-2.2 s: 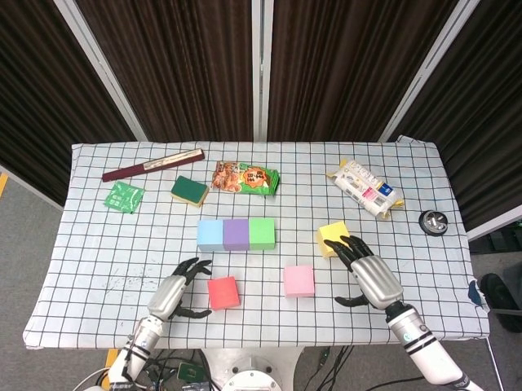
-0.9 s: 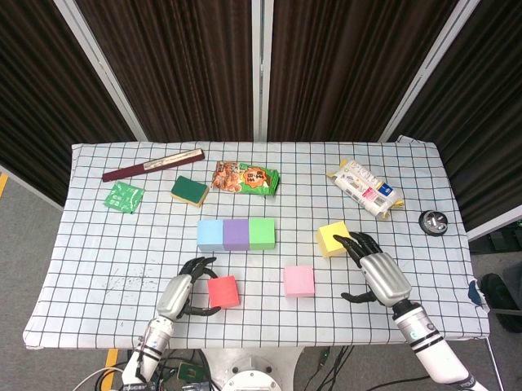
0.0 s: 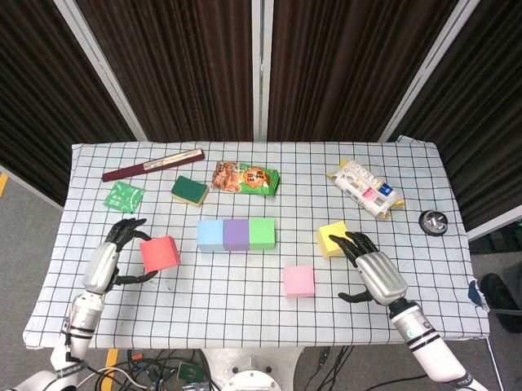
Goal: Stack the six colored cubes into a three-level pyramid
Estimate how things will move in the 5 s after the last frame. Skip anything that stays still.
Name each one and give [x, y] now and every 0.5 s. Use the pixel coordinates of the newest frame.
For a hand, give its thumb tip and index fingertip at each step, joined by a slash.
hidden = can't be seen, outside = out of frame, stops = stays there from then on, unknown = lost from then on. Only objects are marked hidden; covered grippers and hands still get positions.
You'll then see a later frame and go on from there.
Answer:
red cube: [160, 253] [194, 238] [208, 232] [216, 227] stops
left robot hand: [158, 270]/[151, 239] [188, 253]/[190, 221] [201, 244]/[205, 214] [210, 238]/[214, 210] [211, 237]/[215, 210] [210, 237]/[215, 208] [196, 232]/[200, 198] [150, 244]/[149, 204] [110, 283]/[102, 240] [105, 296]/[96, 255] [102, 298]/[93, 258]
right robot hand: [338, 294]/[329, 235] [338, 288]/[329, 229] [341, 288]/[333, 229] [342, 288]/[335, 229] [343, 288]/[335, 228] [343, 288]/[336, 228] [340, 282]/[332, 223] [311, 267]/[300, 209] [257, 256]/[240, 201] [229, 252]/[214, 199] [218, 247]/[208, 195]

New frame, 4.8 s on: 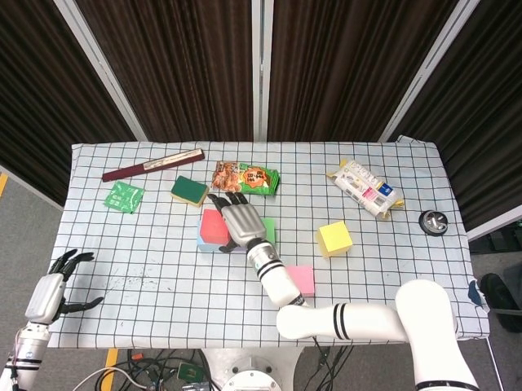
right robot hand: [219, 248]/[208, 195] [217, 244]/[209, 195] [217, 237]/[211, 194] [218, 236]/[215, 202] [220, 239]/[216, 208] stops

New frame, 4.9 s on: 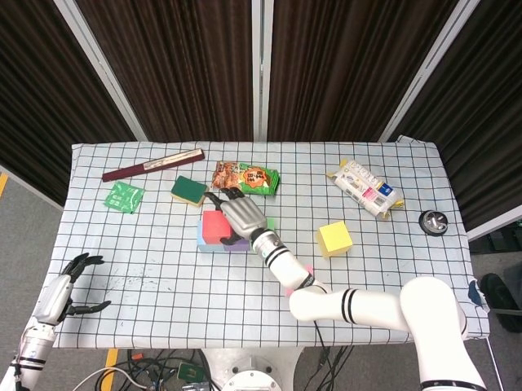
right robot hand: [220, 239]/[217, 209] [219, 239]/[216, 209] [230, 239]/[220, 197] [258, 238]/[243, 188] [274, 244]/[263, 200] [268, 248]/[262, 213] [267, 245]/[264, 218] stops

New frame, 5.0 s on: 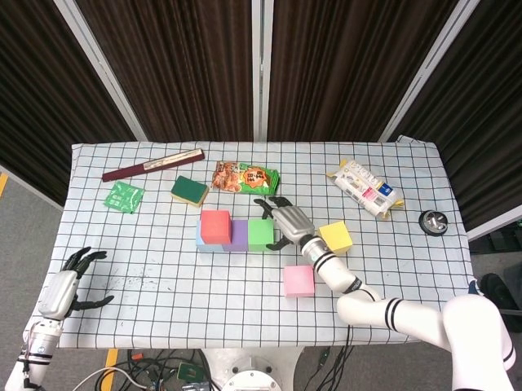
pink cube: [299, 281] [299, 281] [299, 281] [299, 281] [299, 281] [299, 281] [299, 280] [294, 266] [274, 234] [256, 222] [248, 225]
right robot hand: [266, 245]/[263, 218] [265, 246]/[262, 218] [263, 247]/[254, 207] [274, 256]/[262, 208] [301, 278]/[285, 228] [312, 298]/[292, 249] [308, 296]/[300, 262] [301, 281]/[296, 249] [282, 248]/[276, 216] [264, 234]/[258, 204] [257, 237]/[251, 207]

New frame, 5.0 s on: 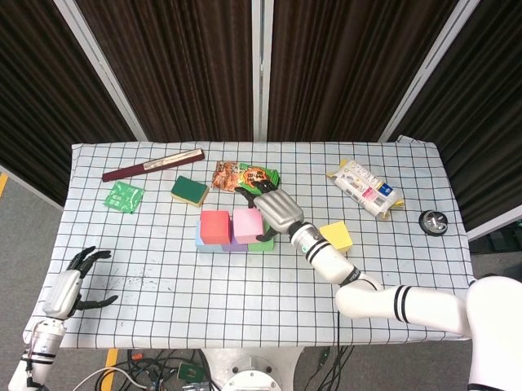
right robot hand: [256, 237]/[250, 208] [255, 238]/[250, 208] [253, 237]/[249, 208] [253, 236]/[250, 207] [253, 237]/[249, 207] [252, 238]/[248, 209] [251, 238]/[248, 209] [250, 238]/[247, 209] [249, 239]/[246, 209] [249, 237]/[245, 208] [250, 239]/[241, 201]

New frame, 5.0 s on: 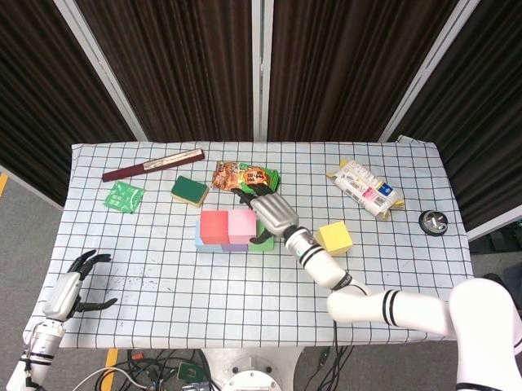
yellow cube: [334, 239] [334, 239] [334, 239] [334, 239] [335, 240] [331, 227] [303, 201] [255, 201] [230, 216] [223, 216] [219, 213]
left robot hand: [117, 299]/[111, 259] [117, 297]/[111, 257] [122, 297]/[117, 257] [131, 299]/[127, 259] [131, 299]/[127, 259] [132, 298]/[127, 258] [130, 294]/[125, 254] [124, 289]/[119, 248] [116, 286]/[112, 244] [113, 285]/[108, 243] [112, 287]/[106, 244]
right robot hand: [250, 239]/[241, 203] [260, 226]/[245, 170] [324, 236]/[304, 185] [359, 251]/[335, 207] [346, 254]/[330, 218] [338, 240]/[332, 210] [310, 216]/[307, 182] [261, 217]/[256, 179] [234, 231]/[226, 191] [227, 230]/[218, 192] [224, 226]/[214, 189]

